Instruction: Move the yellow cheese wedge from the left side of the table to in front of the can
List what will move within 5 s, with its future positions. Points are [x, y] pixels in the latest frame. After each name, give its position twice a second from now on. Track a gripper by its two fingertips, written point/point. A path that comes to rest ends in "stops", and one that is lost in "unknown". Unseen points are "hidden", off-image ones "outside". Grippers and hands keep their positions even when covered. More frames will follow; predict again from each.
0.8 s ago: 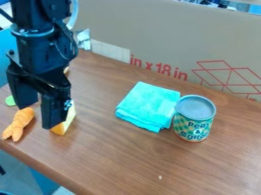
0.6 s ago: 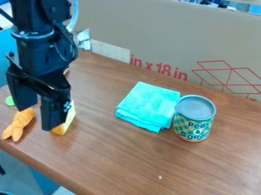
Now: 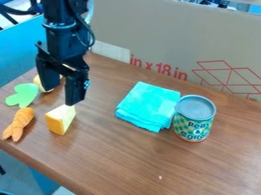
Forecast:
yellow cheese wedge: [61, 118] [61, 118] [61, 118] [61, 118] [59, 117] [56, 113] [85, 112] [131, 123] [211, 178] [213, 191] [190, 177]
black robot gripper: [52, 88]/[75, 103] [39, 89]/[61, 104] [42, 101]/[62, 115] [44, 104]/[65, 116] [47, 107]/[64, 118] [46, 103]/[61, 114] [75, 100]/[93, 114] [124, 108]/[142, 127] [205, 161]/[223, 191] [205, 181]/[226, 193] [185, 162]/[203, 186]

